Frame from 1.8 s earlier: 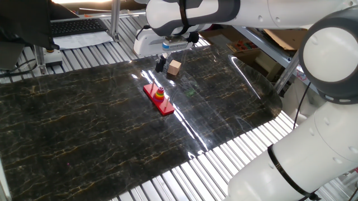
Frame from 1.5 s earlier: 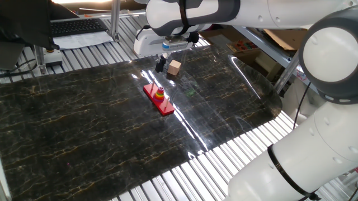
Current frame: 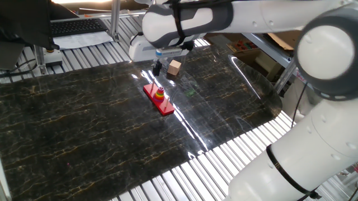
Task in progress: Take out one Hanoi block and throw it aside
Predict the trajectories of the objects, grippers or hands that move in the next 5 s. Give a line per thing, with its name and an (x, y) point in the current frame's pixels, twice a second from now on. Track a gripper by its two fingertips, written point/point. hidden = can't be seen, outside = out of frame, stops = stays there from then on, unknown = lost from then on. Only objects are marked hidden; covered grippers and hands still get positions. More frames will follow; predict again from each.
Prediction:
gripper: (156, 75)/(156, 75) (158, 78)/(158, 78) (157, 83)/(157, 83) (158, 84)/(158, 84) (160, 86)/(160, 86) (158, 87)/(158, 87) (155, 89)/(155, 89) (155, 89)/(155, 89) (153, 85)/(153, 85) (152, 80)/(152, 80) (155, 82)/(155, 82)

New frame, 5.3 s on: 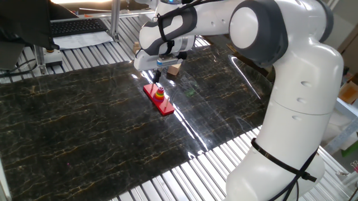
gripper: (156, 83)/(156, 83) (159, 82)/(159, 82) (158, 84)/(158, 84) (158, 85)/(158, 85) (160, 87)/(160, 87) (160, 86)/(160, 86) (160, 85)/(160, 85) (160, 85)/(160, 85) (160, 85)/(160, 85) (168, 83)/(152, 88) (167, 87)/(152, 92)

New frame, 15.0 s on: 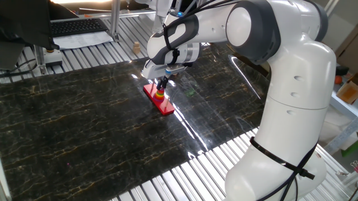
small purple Hanoi ring: (161, 89) (161, 89) (162, 87) (165, 84) (167, 80) (172, 77) (174, 80) (174, 81) (174, 83) stops
gripper: (162, 89)/(160, 89) (162, 89)/(160, 89) (164, 86)/(161, 87) (167, 82)/(164, 82) (169, 79)/(166, 80) (172, 75)/(170, 76) (174, 79)/(172, 80) (174, 81)/(172, 82) (174, 83)/(172, 84) stops

